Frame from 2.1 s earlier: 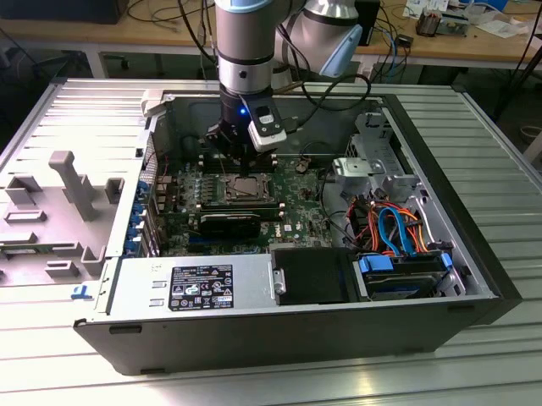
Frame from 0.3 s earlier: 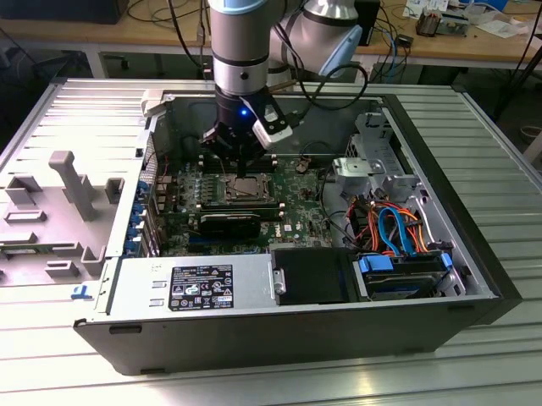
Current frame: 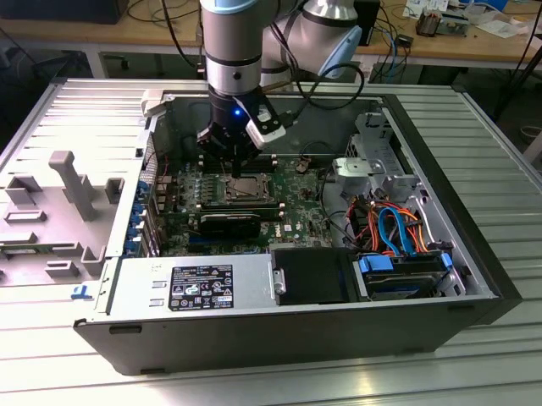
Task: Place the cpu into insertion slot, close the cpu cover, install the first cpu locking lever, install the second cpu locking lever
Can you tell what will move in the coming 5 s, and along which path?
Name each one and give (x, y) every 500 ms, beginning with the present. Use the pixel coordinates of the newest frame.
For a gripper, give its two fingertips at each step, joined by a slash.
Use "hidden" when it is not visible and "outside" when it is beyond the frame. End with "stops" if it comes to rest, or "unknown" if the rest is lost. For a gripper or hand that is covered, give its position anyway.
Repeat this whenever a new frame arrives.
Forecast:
gripper: (236, 174)/(235, 174) (226, 174)/(225, 174) (220, 173)/(220, 173) (219, 169)/(219, 169) (216, 166)/(216, 166) (213, 162)/(213, 162) (212, 159)/(212, 159) (213, 154)/(212, 154) (213, 152)/(212, 152) stops

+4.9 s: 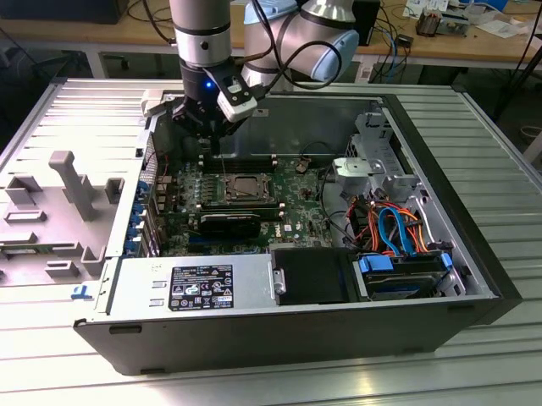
metal cpu locking lever: (223, 164) (225, 163) (229, 163) (236, 165) (240, 166) stops
gripper: (215, 152)/(215, 152) (221, 152)/(220, 152) (223, 152)/(222, 152) (224, 152)/(224, 152) (227, 153)/(227, 153) (228, 157)/(228, 157) (229, 159)/(229, 159) (230, 162)/(229, 162) (230, 164)/(230, 164) (230, 166)/(230, 166) (231, 170)/(231, 170)

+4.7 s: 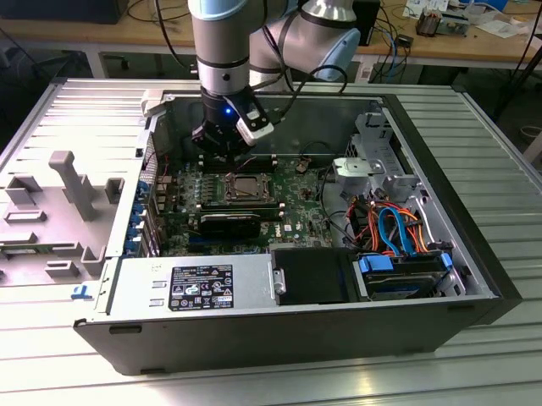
gripper: (231, 168)/(230, 168) (231, 171)/(231, 171) (232, 172)/(231, 172) (236, 172)/(236, 172) (241, 172)/(241, 172) (242, 172)/(242, 172) (242, 170)/(242, 170) (243, 170)/(243, 170) (246, 170)/(246, 170) (249, 170)/(249, 170) (251, 172)/(251, 172)

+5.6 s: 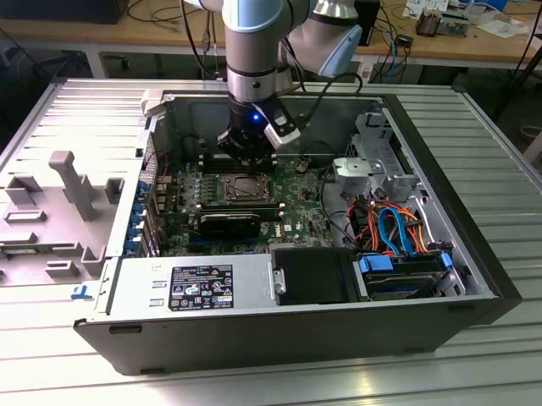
gripper: (252, 172)/(252, 172) (252, 174)/(252, 174) (256, 174)/(255, 174) (258, 173)/(258, 173) (258, 170)/(258, 170) (258, 168)/(258, 168) (259, 172)/(259, 172) (259, 175)/(259, 175) (260, 179)/(259, 179) stops

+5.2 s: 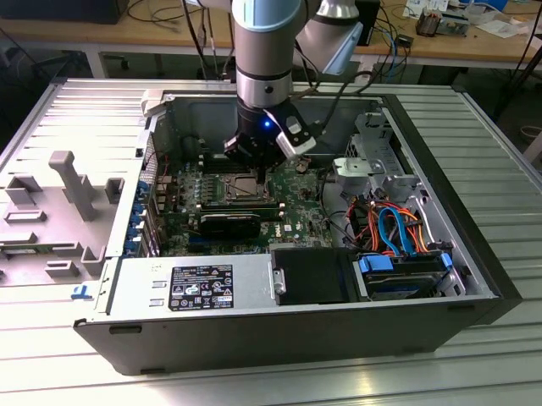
gripper: (261, 180)/(260, 180) (261, 175)/(261, 175) (261, 175)/(261, 175) (261, 175)/(261, 175) (261, 176)/(261, 176) (262, 183)/(262, 183) (262, 189)/(262, 189) (260, 192)/(260, 192) stops

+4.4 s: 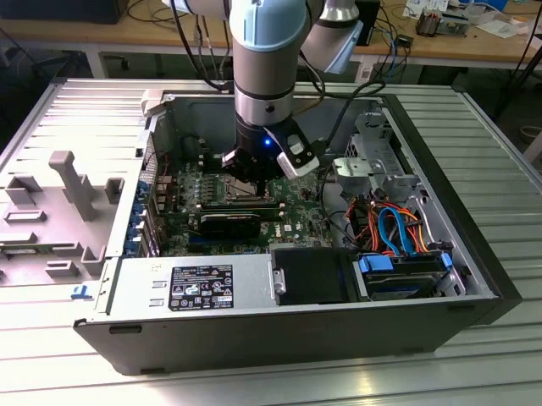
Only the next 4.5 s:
gripper: (260, 191)/(260, 191) (260, 194)/(260, 194) (260, 197)/(260, 197) (260, 198)/(260, 198) (260, 195)/(259, 195) (259, 196)/(258, 196) (256, 198)/(256, 198) (252, 199)/(252, 199) (246, 200)/(246, 200) (239, 201)/(238, 201)

